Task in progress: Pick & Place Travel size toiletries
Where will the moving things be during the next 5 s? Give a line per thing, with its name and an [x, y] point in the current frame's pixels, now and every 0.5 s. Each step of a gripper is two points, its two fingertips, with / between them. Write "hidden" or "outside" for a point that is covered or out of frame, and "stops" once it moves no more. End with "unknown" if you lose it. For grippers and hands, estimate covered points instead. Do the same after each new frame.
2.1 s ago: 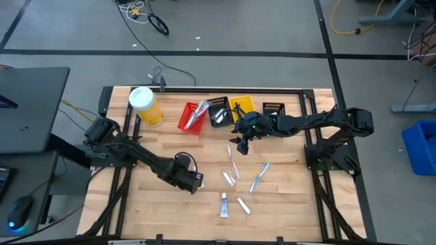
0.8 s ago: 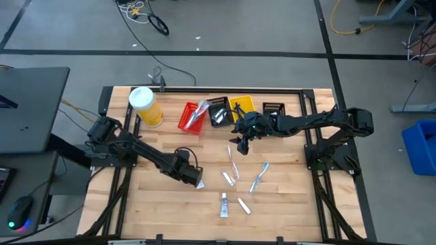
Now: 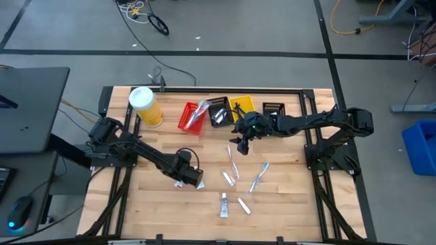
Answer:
white toothpaste tube: [181, 178] [181, 178] [181, 178] hidden hidden hidden [244, 127] [247, 128] stops
robot's left gripper: [184, 171]/[188, 173] [183, 171]/[189, 173] [184, 171]/[190, 174] [185, 172]/[189, 174] [201, 158]/[204, 161] [233, 135]/[235, 139] [250, 127]/[251, 131] stops
robot's right gripper: [230, 141]/[232, 133] [230, 141]/[232, 133] [230, 141]/[232, 133] [230, 141]/[232, 133] [244, 137]/[244, 128] [268, 139]/[267, 129] [257, 141]/[257, 131] [250, 139]/[250, 128] [246, 138]/[245, 128] stops

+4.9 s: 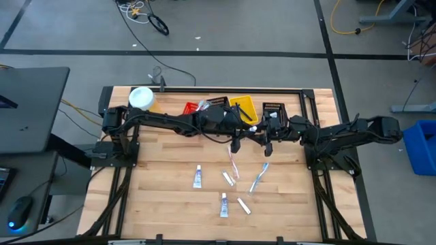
white toothpaste tube: [250, 129] [251, 128] [258, 122] [270, 115] [270, 118] [271, 121] stops
robot's left gripper: [254, 128]/[255, 132] [253, 127]/[254, 132] [243, 116]/[247, 122] [239, 117]/[242, 123] [233, 121]/[236, 127] [214, 132]/[218, 137] [203, 142]/[207, 147] [194, 138]/[199, 143] [198, 143]/[204, 147] [188, 128]/[194, 131] [187, 127]/[194, 131]
robot's right gripper: [245, 135]/[245, 130] [245, 134]/[245, 130] [250, 129]/[252, 125] [269, 119]/[272, 116] [270, 122]/[274, 119] [268, 122]/[274, 116] [257, 127]/[261, 120] [248, 149]/[251, 140] [241, 158]/[244, 149] [230, 164]/[234, 156] [232, 161]/[235, 156]

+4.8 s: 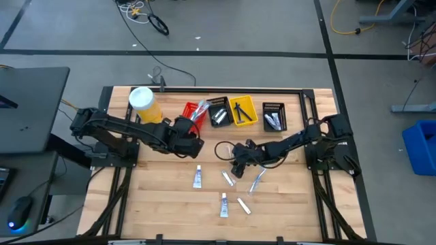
wrapped pink toothbrush: [233, 162] [232, 160] [231, 153] [229, 149] [225, 152] [223, 151] [221, 150] [210, 136] [196, 116] [193, 109] [196, 112]
robot's left gripper: [188, 127]/[194, 131] [188, 127]/[194, 131] [197, 139]/[201, 145] [220, 144]/[221, 152] [226, 147]/[224, 157] [225, 148]/[224, 156] [224, 150]/[224, 152] [205, 142]/[206, 144] [189, 119]/[190, 121] [187, 112]/[188, 113] [193, 118]/[194, 119]
robot's right gripper: [231, 163]/[234, 156] [233, 159]/[234, 157] [231, 153]/[231, 151] [235, 153]/[235, 152] [232, 156]/[232, 154] [230, 153]/[230, 151] [230, 153]/[230, 151] [235, 147]/[237, 140] stops

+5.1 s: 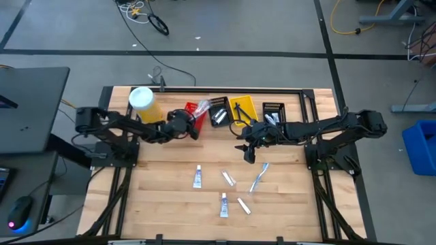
small wrapped white stick: [228, 178] [228, 178] [228, 178] [228, 178] [228, 178] [228, 178] [228, 178] [228, 177] [227, 174] [225, 171] [225, 129]
robot's left gripper: [194, 119]/[195, 119] [193, 119]/[195, 121] [195, 111]/[200, 115] [203, 117]/[206, 122] [210, 143]/[211, 149] [224, 159]/[224, 167] [228, 167]/[226, 178] [228, 172]/[226, 181] [226, 172]/[224, 177] [226, 169]/[225, 171] [224, 131]/[225, 133]
robot's right gripper: [235, 147]/[237, 139] [235, 147]/[237, 139] [235, 148]/[237, 140] [237, 150]/[239, 141] [239, 154]/[241, 146] [243, 160]/[245, 151] [247, 162]/[249, 155] [247, 162]/[249, 155] [247, 162]/[250, 155] [254, 160]/[257, 152] [255, 158]/[258, 150]

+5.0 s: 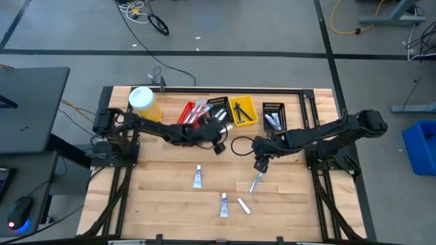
small wrapped white stick: [225, 129] [219, 109] [221, 114] [221, 117] stops
robot's left gripper: [224, 131]/[225, 133] [218, 111]/[220, 113] [220, 116]/[222, 118] [219, 115]/[222, 120] [221, 113]/[224, 118] [209, 121]/[212, 127] [206, 145]/[208, 150] [208, 154]/[209, 160] [209, 157]/[210, 163] [213, 156]/[214, 162] [214, 156]/[215, 162]
robot's right gripper: [255, 158]/[258, 150] [254, 158]/[258, 150] [253, 157]/[256, 150] [253, 157]/[256, 150] [253, 161]/[255, 154] [254, 166]/[256, 158] [246, 167]/[248, 159] [238, 180]/[235, 170] [233, 200]/[227, 190] [230, 207]/[223, 197] [229, 210]/[221, 201]

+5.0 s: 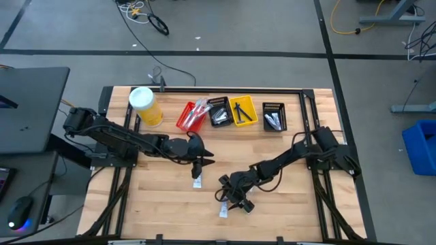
blue and white toothpaste tube: [224, 206] [225, 209] [223, 207] [225, 197] [237, 175] [254, 146] [272, 116] stops
robot's right gripper: [229, 210]/[221, 201] [228, 210]/[222, 203] [227, 208]/[224, 204] [226, 204]/[224, 201] [242, 162]/[241, 158] [269, 120]/[272, 117] [274, 118]/[277, 116] [272, 119]/[277, 115] [270, 121]/[275, 115] [266, 151]/[266, 145] [263, 176]/[260, 169]

